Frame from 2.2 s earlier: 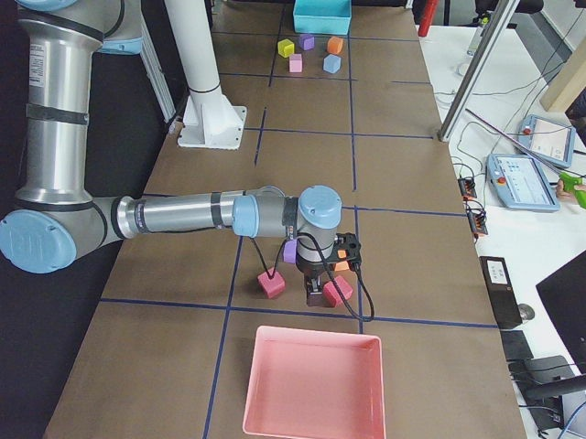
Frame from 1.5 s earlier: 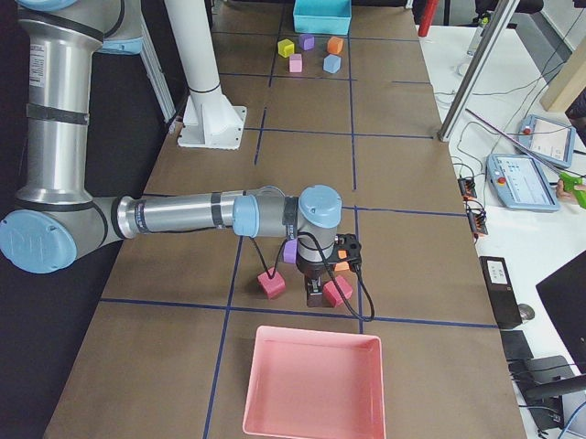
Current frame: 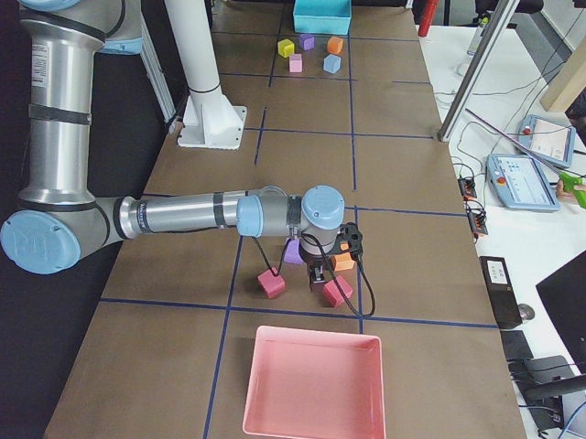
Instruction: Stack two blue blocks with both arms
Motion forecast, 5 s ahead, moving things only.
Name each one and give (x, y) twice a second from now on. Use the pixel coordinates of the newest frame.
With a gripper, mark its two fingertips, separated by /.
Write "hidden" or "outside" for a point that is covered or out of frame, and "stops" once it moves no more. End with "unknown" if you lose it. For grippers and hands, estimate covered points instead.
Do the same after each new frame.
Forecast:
light blue block: hidden hidden (322, 219) (322, 219) (322, 219) (324, 215) (331, 195) (334, 174) (330, 146) (326, 128) (323, 128)
right gripper: (317, 291)/(314, 284) (333, 250)/(330, 244) (342, 224)/(339, 217) (338, 226)/(330, 218) (334, 227)/(322, 218) (333, 223)/(318, 214) (338, 203)/(327, 194) (340, 181)/(332, 173) (333, 152)/(329, 144) (328, 133)/(326, 126) (325, 133)/(324, 126)

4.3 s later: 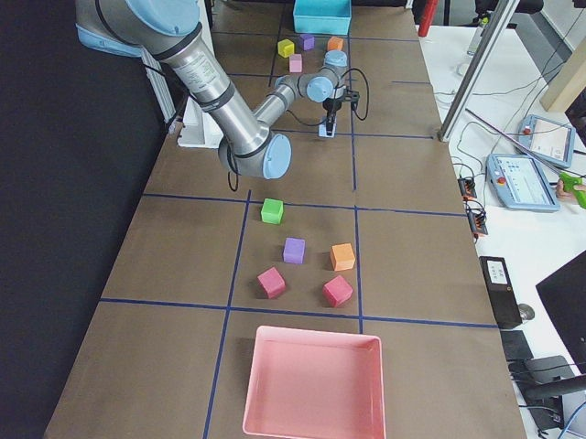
right gripper: (329, 134)/(327, 126) (326, 133)/(325, 126) (324, 133)/(322, 125) (322, 133)/(321, 126) (322, 133)/(321, 126) (321, 129)/(320, 122) (320, 121)/(319, 114) (318, 114)/(317, 107) (326, 122)/(326, 115) (334, 129)/(334, 122) (336, 134)/(336, 127)

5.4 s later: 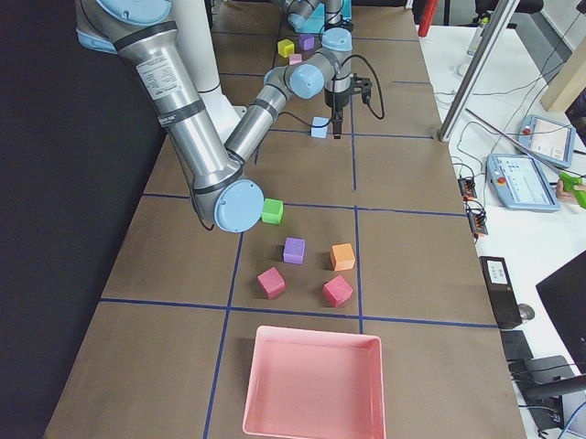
right gripper: (337, 139)/(337, 132) (337, 140)/(337, 133) (336, 141)/(336, 134) (339, 148)/(339, 140) (343, 155)/(343, 148) (348, 163)/(347, 156) (349, 168)/(348, 161) stops
left gripper: (328, 51)/(338, 54) (328, 55)/(338, 58) (328, 59)/(339, 63) (326, 64)/(336, 68) (324, 69)/(331, 74) (322, 74)/(327, 80) (323, 89)/(327, 95) (322, 99)/(326, 106) (321, 105)/(324, 112) (320, 110)/(322, 117) (320, 110)/(322, 117)

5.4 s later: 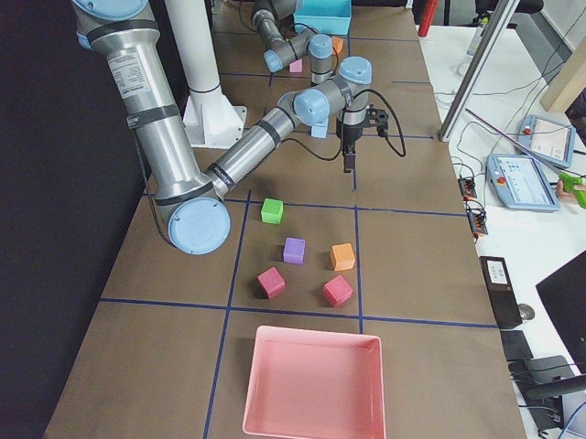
right gripper: (349, 173)/(348, 166) (349, 173)/(348, 166) (349, 173)/(348, 166) (349, 173)/(348, 166) (349, 174)/(348, 166) (351, 195)/(349, 187) (353, 221)/(351, 213) (356, 247)/(353, 239) (354, 260)/(352, 252) (352, 269)/(350, 260) (350, 276)/(348, 268)
left gripper: (320, 110)/(322, 117) (320, 109)/(322, 118) (319, 102)/(322, 111) (319, 94)/(322, 102) (319, 86)/(321, 94) (324, 65)/(326, 72) (331, 41)/(332, 46) (337, 17)/(338, 21) outside outside outside

